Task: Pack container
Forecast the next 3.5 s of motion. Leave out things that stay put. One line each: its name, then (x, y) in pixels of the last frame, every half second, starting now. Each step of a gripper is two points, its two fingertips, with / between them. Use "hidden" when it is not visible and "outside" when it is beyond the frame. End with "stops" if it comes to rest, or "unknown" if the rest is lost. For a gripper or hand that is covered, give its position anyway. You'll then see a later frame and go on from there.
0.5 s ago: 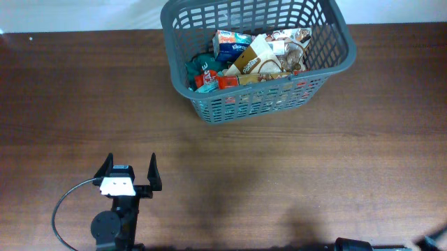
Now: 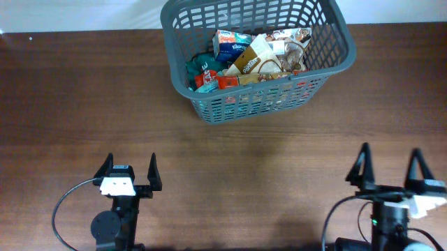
robot's right gripper: (366, 143)/(412, 148) (332, 146)/(370, 144) (314, 154)/(347, 150) stops

